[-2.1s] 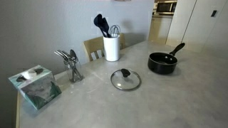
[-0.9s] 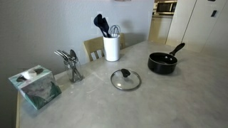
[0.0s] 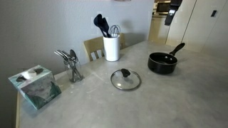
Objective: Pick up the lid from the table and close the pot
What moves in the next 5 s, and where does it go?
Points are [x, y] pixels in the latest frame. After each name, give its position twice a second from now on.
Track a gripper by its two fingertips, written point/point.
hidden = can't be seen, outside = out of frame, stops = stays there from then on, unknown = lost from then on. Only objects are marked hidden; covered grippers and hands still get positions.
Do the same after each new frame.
gripper: [167, 25]/[168, 23] [140, 39]/[135, 41] [137, 41]/[130, 44] [141, 51]/[129, 54] [139, 63]/[126, 68] [133, 65]/[121, 70] [133, 67]/[121, 72] [133, 71]/[122, 76] [129, 69]/[119, 74] [125, 73]/[121, 75] [125, 73]/[121, 75]

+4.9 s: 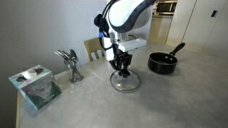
glass lid with black knob: [125, 80] [130, 70] [138, 58] [150, 48] [165, 43] [172, 44] [171, 47] [167, 50] [165, 52] [166, 54] [166, 55]
gripper: [125, 73]/[121, 76] [128, 66]/[124, 68] [135, 52]/[133, 55] [147, 42]/[146, 44] [162, 38]/[163, 39] [169, 41]/[172, 41] [166, 44]/[170, 44] [163, 46]/[166, 47] [161, 48]/[163, 50] [162, 49]/[164, 52] [162, 50]/[164, 52]

